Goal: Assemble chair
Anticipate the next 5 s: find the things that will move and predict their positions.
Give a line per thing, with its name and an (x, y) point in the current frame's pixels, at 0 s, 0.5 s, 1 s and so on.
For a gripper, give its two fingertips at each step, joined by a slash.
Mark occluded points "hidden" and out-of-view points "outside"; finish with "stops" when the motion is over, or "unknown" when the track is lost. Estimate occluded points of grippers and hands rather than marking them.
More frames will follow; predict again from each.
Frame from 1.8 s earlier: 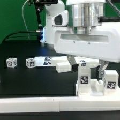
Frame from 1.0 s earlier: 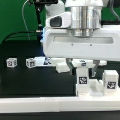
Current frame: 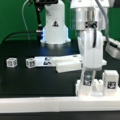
white chair leg: (87, 82) (86, 82) (85, 82) (85, 82) (85, 82) (84, 82) (84, 82) (84, 82) (84, 83) (86, 83) (84, 83)
gripper: (88, 74)/(89, 78) (79, 72)/(92, 79) (75, 73)/(96, 79) (80, 74)/(91, 78) (83, 75)/(86, 79) (87, 74)/(87, 78) (78, 73)/(94, 80) (73, 76)/(97, 80) (80, 77)/(88, 80) (86, 77)/(87, 80) (82, 76)/(86, 82)

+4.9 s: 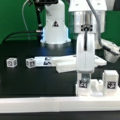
gripper: (85, 77)/(86, 80) (76, 77)/(95, 82) (71, 78)/(95, 81) (78, 78)/(87, 81) (81, 78)/(84, 81) (84, 77)/(83, 81) (79, 76)/(94, 83) (73, 76)/(97, 81) (80, 77)/(88, 80) (82, 76)/(82, 80) (84, 76)/(81, 80)

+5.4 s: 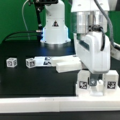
gripper: (86, 75)/(92, 83) (78, 76)/(96, 83) (76, 78)/(91, 81) (78, 78)/(84, 81) (80, 77)/(79, 81) (81, 74)/(80, 82) (83, 65)/(83, 73) (84, 63)/(90, 70) (80, 60)/(96, 64) (71, 64)/(95, 64) (66, 65)/(89, 64)

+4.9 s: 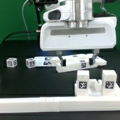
white chair leg: (83, 84) (83, 84) (83, 84) (83, 84) (79, 83) (78, 83) (78, 84) (78, 83) (77, 83) (82, 81) (76, 75)
white chair seat: (96, 91) (96, 91) (96, 91) (96, 91) (92, 91) (90, 90) (89, 90) (89, 90) (90, 90) (94, 88) (89, 83)
white chair leg: (109, 83) (109, 83) (109, 83) (109, 83) (106, 83) (104, 83) (103, 82) (103, 82) (103, 82) (108, 81) (103, 75)
gripper: (66, 65)/(89, 64) (64, 68)/(87, 68) (60, 74)/(84, 76) (65, 82)/(89, 83) (61, 85)/(85, 84) (69, 91)/(92, 89) (63, 89)/(85, 89) (62, 92)/(84, 91) (69, 92)/(83, 91) (75, 92)/(76, 92) (71, 88)/(72, 88)

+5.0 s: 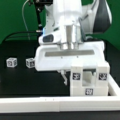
white chair leg: (76, 75) (78, 68) (79, 64) (78, 72) (80, 77) (79, 77) (80, 82) (80, 84) (74, 84) stops
white chair seat: (89, 83) (91, 73) (92, 65) (89, 64) (89, 65) (87, 66) (88, 70) (89, 71) (88, 70) stops
white chair leg: (103, 75) (105, 67) (107, 62) (104, 69) (104, 74) (102, 75) (103, 80) (103, 83) (97, 85) stops
gripper: (71, 88)/(72, 88) (68, 66)/(69, 66) (73, 65)/(74, 65) (67, 63)/(68, 63) (70, 67)/(71, 66) (70, 67)/(70, 66) (71, 70)/(72, 70) (74, 72)/(75, 72) (66, 72)/(84, 71) (61, 73)/(84, 72) (47, 54)/(70, 51)

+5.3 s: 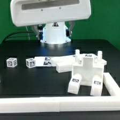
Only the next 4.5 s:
gripper: (43, 38)/(66, 35) (51, 36)/(73, 35) (60, 41)/(81, 40) (64, 43)/(84, 43) (67, 52)/(85, 53) (67, 52)/(84, 52) (68, 53)/(84, 53) (65, 60)/(78, 62) (74, 65)/(87, 68) (77, 66)/(83, 67)

